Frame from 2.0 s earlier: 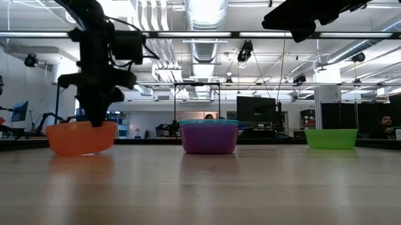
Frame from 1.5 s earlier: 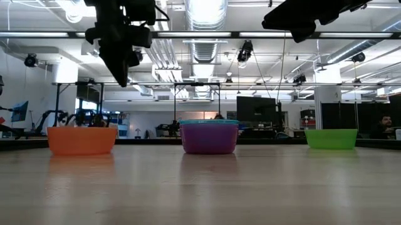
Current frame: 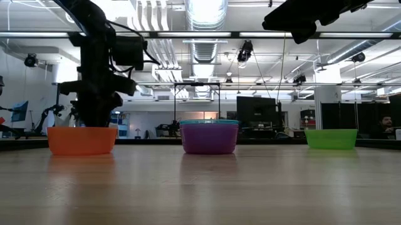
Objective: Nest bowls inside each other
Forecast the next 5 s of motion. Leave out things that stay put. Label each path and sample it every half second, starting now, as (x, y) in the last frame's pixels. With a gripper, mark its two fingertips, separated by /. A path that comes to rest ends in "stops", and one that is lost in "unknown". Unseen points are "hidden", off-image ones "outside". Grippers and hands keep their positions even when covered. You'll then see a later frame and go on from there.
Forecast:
orange bowl: (82, 141) (82, 141) (92, 130) (109, 113) (152, 61) (171, 76) (190, 91) (209, 106) (212, 104) (212, 107) (212, 117)
robot's left gripper: (104, 136)/(97, 137) (101, 142)/(98, 142) (101, 138)/(101, 138) (122, 113)/(122, 113) (158, 75)/(158, 75) (192, 67)/(192, 67) (211, 88)/(211, 88) (207, 113)/(207, 113) (209, 115)/(209, 115) (211, 114)/(211, 114) (207, 127)/(207, 127)
robot's right gripper: (264, 22)/(263, 25) (264, 22)/(263, 25) (264, 22)/(263, 25) (264, 22)/(263, 25) (264, 22)/(263, 25) (269, 31)/(267, 33) (276, 39)/(274, 41) stops

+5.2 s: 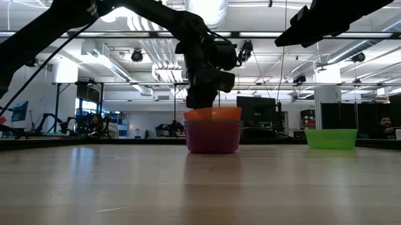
robot's left gripper: (210, 129)/(210, 129) (209, 128)/(209, 128) (209, 122)/(211, 119) (210, 111)/(212, 109) (207, 106)/(207, 106) (195, 61)/(195, 61) (171, 47)/(171, 47) (173, 44)/(173, 44) (157, 65)/(157, 65) (146, 66)/(146, 66) (133, 66)/(133, 66)
robot's right gripper: (278, 41)/(275, 43) (278, 41)/(275, 43) (278, 41)/(276, 43) (278, 41)/(276, 43) (287, 60)/(285, 62) (287, 59)/(285, 61) (281, 49)/(279, 51) (263, 57)/(263, 58) (223, 88)/(223, 88) (222, 113)/(220, 110) (212, 121)/(210, 118)

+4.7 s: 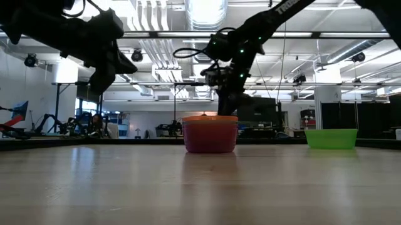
yellow bowl: hidden hidden hidden hidden hidden hidden hidden (200, 104) (209, 85) (220, 62) (213, 68)
robot's left gripper: (137, 69)/(137, 69) (129, 67)/(129, 67) (128, 65)/(128, 65) (128, 65)/(128, 65) (128, 65)/(128, 65) (128, 65)/(128, 65) (128, 65)/(128, 65) (130, 65)/(130, 65) (129, 60)/(129, 60) stops
robot's right gripper: (221, 119)/(219, 115) (210, 119)/(207, 118) (216, 125)/(215, 124) (218, 130)/(217, 130) (217, 134)/(216, 134) (217, 135)/(217, 135) (222, 131)/(222, 131) (210, 109)/(210, 109) (218, 56)/(218, 56) (237, 48)/(237, 48) (228, 63)/(228, 63)

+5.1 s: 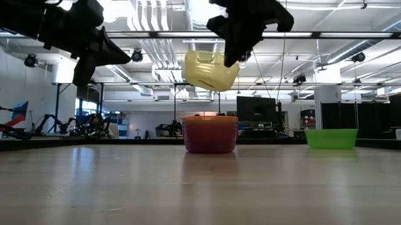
yellow bowl: (211, 71) (210, 94) (212, 104) (211, 115) (209, 123) (211, 121) (213, 121) (213, 124) stops
robot's right gripper: (226, 66)/(226, 66) (225, 91)/(225, 91) (228, 100)/(228, 100) (226, 103)/(226, 103) (225, 122)/(225, 122) (226, 116)/(225, 116) (225, 108)/(221, 108) (226, 103)/(223, 103) (228, 107)/(226, 107) (273, 108)/(272, 108) (301, 104)/(302, 104)

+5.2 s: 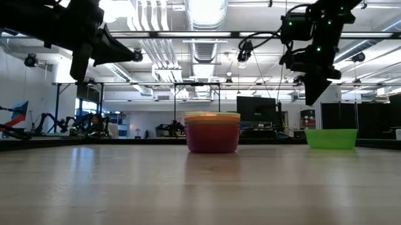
green bowl: (331, 139) (332, 139) (334, 139) (336, 139) (318, 112) (297, 88) (270, 77) (230, 83) (207, 87) (211, 103) (214, 108)
robot's right gripper: (307, 106)/(307, 105) (309, 112)/(313, 113) (323, 130)/(326, 130) (328, 137)/(328, 137) (319, 120)/(319, 120) (296, 78)/(296, 78) (275, 71)/(275, 71) (243, 81)/(243, 81) (219, 82)/(219, 82) (225, 99)/(225, 99) (228, 104)/(228, 104)

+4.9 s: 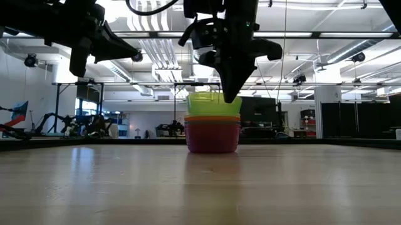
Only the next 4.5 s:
green bowl: (214, 107) (214, 112) (214, 118) (214, 121) stops
robot's left gripper: (136, 52)/(136, 52) (136, 52)/(136, 52) (136, 52)/(136, 52) (136, 52)/(136, 52) (140, 39)/(140, 39) outside outside (89, 38)/(89, 38) stops
robot's right gripper: (227, 102)/(227, 102) (228, 109)/(228, 109) (228, 109)/(226, 109) (236, 92)/(232, 93) (223, 46)/(222, 47) outside outside (319, 23)/(319, 23) (316, 30)/(316, 30) (317, 29)/(316, 29)

